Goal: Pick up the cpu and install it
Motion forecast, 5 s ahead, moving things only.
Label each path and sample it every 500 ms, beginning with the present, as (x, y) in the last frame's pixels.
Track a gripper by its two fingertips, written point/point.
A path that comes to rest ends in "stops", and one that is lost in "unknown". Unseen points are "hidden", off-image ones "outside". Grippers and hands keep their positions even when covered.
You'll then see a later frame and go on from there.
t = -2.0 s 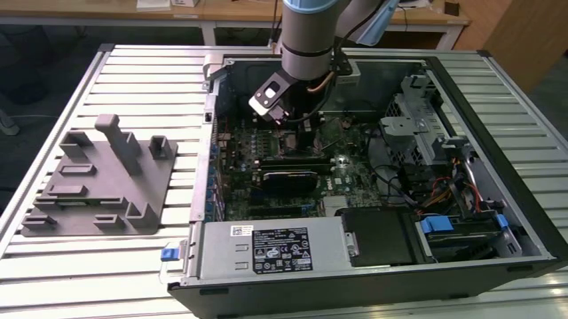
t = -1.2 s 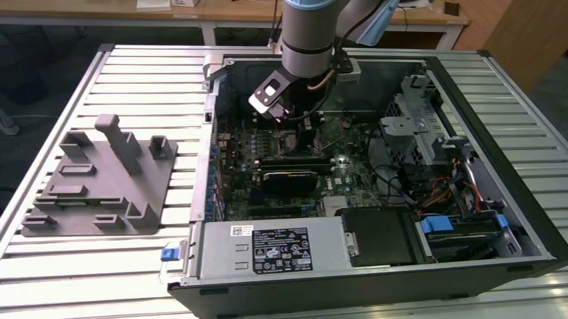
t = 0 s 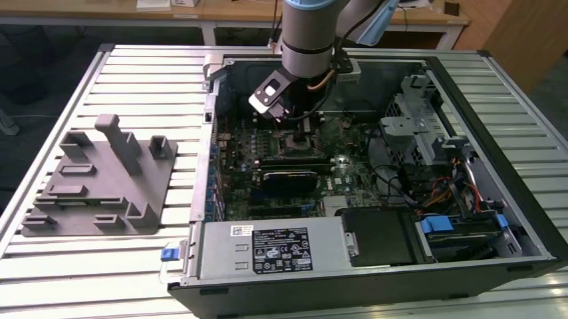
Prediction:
gripper: (299, 142)/(298, 138) (298, 140)/(298, 140) (298, 140)/(298, 140) (298, 142)/(298, 142) (298, 143)/(298, 142) (298, 143)/(298, 143) (298, 143)/(298, 142) (299, 139)/(299, 139) (299, 134)/(299, 134) (300, 130)/(300, 130) (300, 129)/(300, 129)

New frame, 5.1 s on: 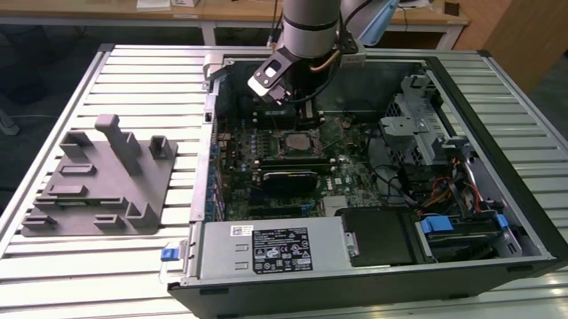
gripper: (300, 129)/(300, 129) (300, 128)/(300, 128) (300, 128)/(300, 128) (300, 128)/(300, 127) (300, 124)/(300, 124) (300, 122)/(300, 122) (300, 122)/(300, 122) (300, 122)/(300, 122) (301, 122)/(301, 122) (306, 122)/(306, 122) (310, 122)/(310, 122)

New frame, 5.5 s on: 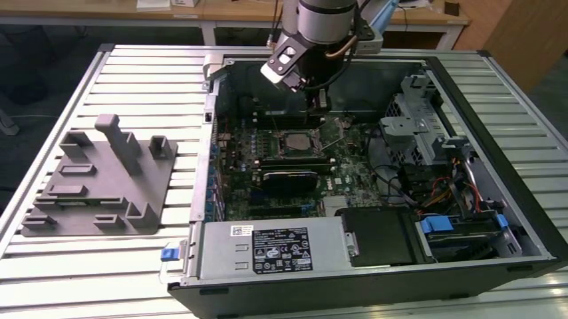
gripper: (311, 121)/(311, 120) (312, 118)/(312, 118) (316, 118)/(316, 118) (322, 118)/(322, 118) (328, 118)/(328, 118) (333, 118)/(333, 117) (338, 118)/(338, 117) (342, 117)/(342, 117) (343, 117)/(343, 117) (345, 118)/(345, 118) (348, 119)/(348, 119)

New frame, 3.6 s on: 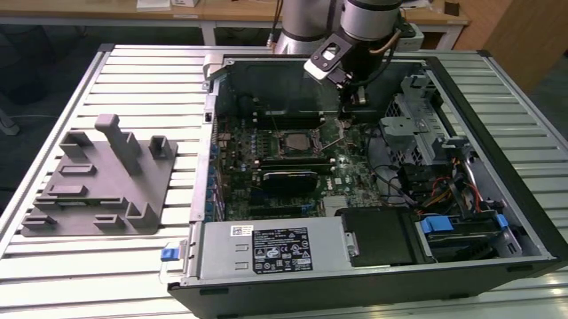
gripper: (343, 117)/(343, 117) (343, 117)/(343, 117) (346, 118)/(346, 118) (349, 119)/(349, 119) (352, 120)/(352, 119) (353, 121)/(353, 121) (352, 124)/(352, 124) (351, 127)/(351, 126) (350, 128)/(350, 128) stops

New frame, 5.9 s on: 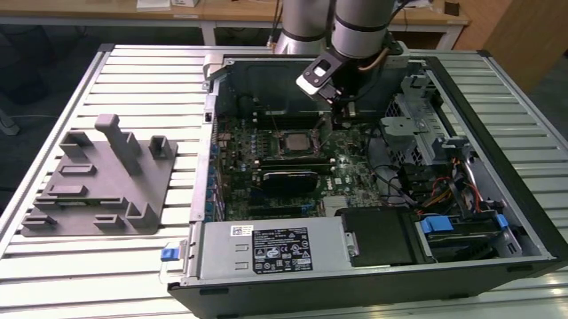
metal CPU socket load plate: (322, 131) (317, 130) (310, 133) (301, 140) stops
gripper: (335, 128)/(334, 128) (326, 128)/(326, 128) (317, 128)/(317, 128) (307, 129)/(307, 128) (299, 129)/(299, 129) (292, 129)/(292, 129) stops

